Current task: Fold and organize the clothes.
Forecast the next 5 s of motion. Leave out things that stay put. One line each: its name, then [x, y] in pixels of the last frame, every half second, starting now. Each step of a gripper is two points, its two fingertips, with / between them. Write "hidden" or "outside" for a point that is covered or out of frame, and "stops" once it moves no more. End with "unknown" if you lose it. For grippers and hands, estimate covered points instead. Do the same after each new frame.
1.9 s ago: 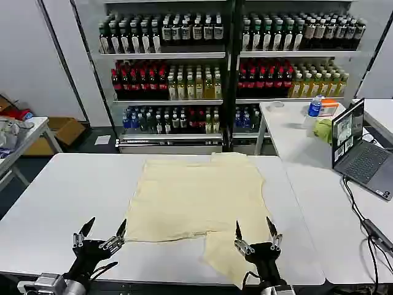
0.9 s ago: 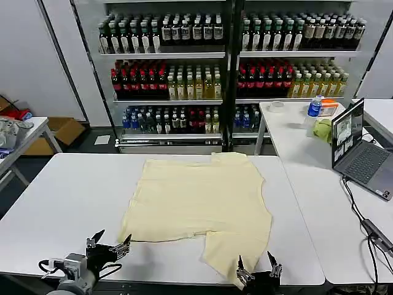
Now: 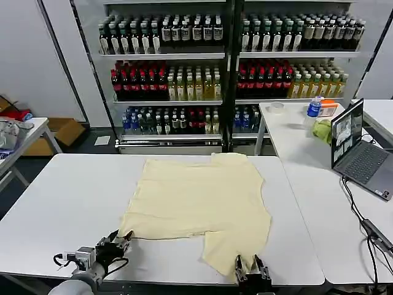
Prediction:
pale yellow T-shirt: [201, 206] [201, 206] [201, 207] [200, 208] [199, 201] [199, 196] [199, 195] [199, 195] [199, 195] [199, 195] [199, 206]
robot's left gripper: [126, 237]/[127, 237] [128, 235]/[128, 235] [124, 231]/[124, 231] [123, 228]/[123, 228] [127, 217]/[127, 217] [130, 211]/[130, 211] [124, 209]/[143, 212] [121, 216]/[141, 218] [133, 219]/[133, 219] [135, 221]/[135, 221] [132, 224]/[132, 224]
robot's right gripper: [244, 262]/[244, 262] [246, 260]/[246, 260] [256, 253]/[256, 253] [263, 232]/[263, 232] [259, 208]/[259, 208] [251, 194]/[251, 194] [237, 201]/[258, 197] [247, 206]/[269, 203] [260, 218]/[262, 218] [259, 222]/[259, 222] [262, 232]/[262, 232]

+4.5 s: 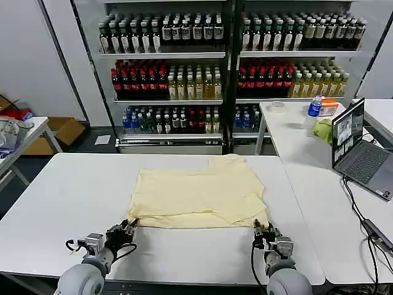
pale yellow T-shirt: [199, 195] [199, 206] [198, 217] [197, 227] [196, 228] [196, 228] [196, 228] [196, 228] [195, 229] stops
robot's left gripper: [135, 221]/[135, 221] [132, 224]/[132, 224] [125, 236]/[125, 236] [102, 247]/[126, 249] [93, 226]/[118, 227] [112, 205]/[133, 206] [128, 196]/[147, 197] [132, 191]/[151, 192] [143, 192]/[143, 192] [142, 196]/[142, 196] [137, 192]/[137, 192]
robot's right gripper: [259, 222]/[259, 222] [262, 232]/[262, 232] [264, 249]/[264, 249] [256, 252]/[281, 250] [257, 225]/[282, 223] [244, 194]/[265, 193] [236, 177]/[255, 177] [236, 177]/[254, 177] [244, 181]/[245, 181] [242, 183]/[242, 183] [241, 176]/[241, 176]

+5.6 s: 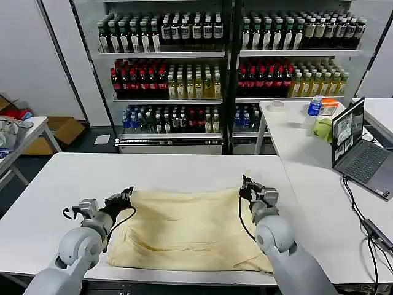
pale yellow T-shirt: [191, 229] [191, 234] [192, 240] [192, 243] [192, 243] [193, 243] [191, 243] [185, 242] [175, 239] [164, 236] [153, 232]
robot's left gripper: [133, 189]/[134, 189] [131, 202]/[131, 202] [126, 217]/[126, 217] [114, 225]/[135, 225] [110, 229]/[131, 228] [129, 235]/[129, 235] [130, 239]/[131, 239] [120, 233]/[121, 233] [69, 216]/[70, 215] [68, 199]/[68, 199] [114, 199]/[114, 199]
robot's right gripper: [244, 177]/[244, 177] [250, 189]/[250, 189] [253, 211]/[253, 211] [246, 230]/[268, 229] [257, 230]/[281, 229] [257, 227]/[280, 226] [255, 225]/[279, 224] [257, 223]/[280, 222] [254, 219]/[277, 218] stops

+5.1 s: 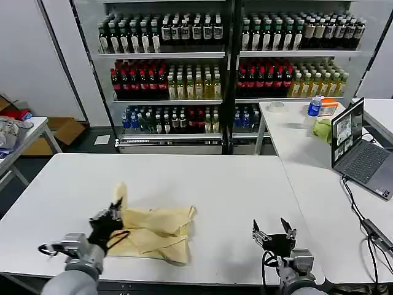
pale yellow T-shirt: [150, 232] [151, 232] [152, 233] [154, 234] [154, 234] [154, 234] [155, 234] [150, 232] [113, 222] [73, 214] [41, 211]
robot's left gripper: [124, 201]/[124, 201] [152, 211]/[172, 211] [162, 217]/[183, 218] [140, 218]/[160, 215] [111, 222]/[130, 217] [117, 226]/[133, 218] [134, 221]/[135, 219] [133, 219]/[134, 218] [123, 211]/[123, 210] [37, 186]/[37, 186] [52, 191]/[52, 191]
robot's right gripper: [253, 218]/[276, 217] [251, 217]/[274, 216] [250, 218]/[273, 216] [251, 219]/[274, 217] [254, 221]/[277, 220] [257, 222]/[281, 221] [260, 223]/[283, 222] [261, 224]/[284, 224] [261, 223]/[285, 223] [257, 218]/[280, 218] [257, 219]/[280, 219]

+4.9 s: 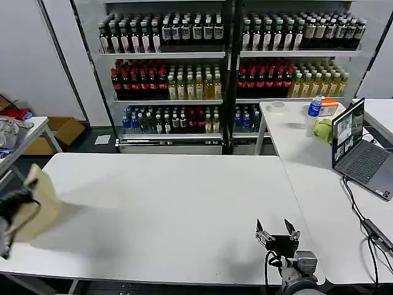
pale yellow T-shirt: [34, 208] [71, 224] [115, 219] [155, 215] [165, 216] [167, 216] [167, 216] [168, 215] [173, 213] [182, 208] [187, 204]
robot's left gripper: [37, 182]/[37, 182] [105, 212]/[105, 212] [152, 212]/[152, 212] [182, 204]/[202, 204] [183, 198]/[203, 197] [120, 204]/[141, 201] [103, 209]/[124, 204] stops
robot's right gripper: [257, 218]/[280, 218] [259, 221]/[283, 221] [258, 221]/[282, 221] [255, 219]/[279, 219] [247, 213]/[271, 211] [222, 204]/[242, 204] [193, 197]/[210, 199] [196, 195]/[196, 195] [204, 190]/[204, 190] [211, 182]/[211, 182] [207, 171]/[224, 171]

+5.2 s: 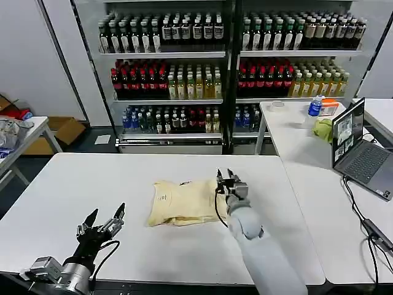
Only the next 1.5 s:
robot's right gripper: [212, 170]/[230, 168] [229, 181]/[250, 178] [240, 199]/[263, 195] [242, 205]/[267, 200]

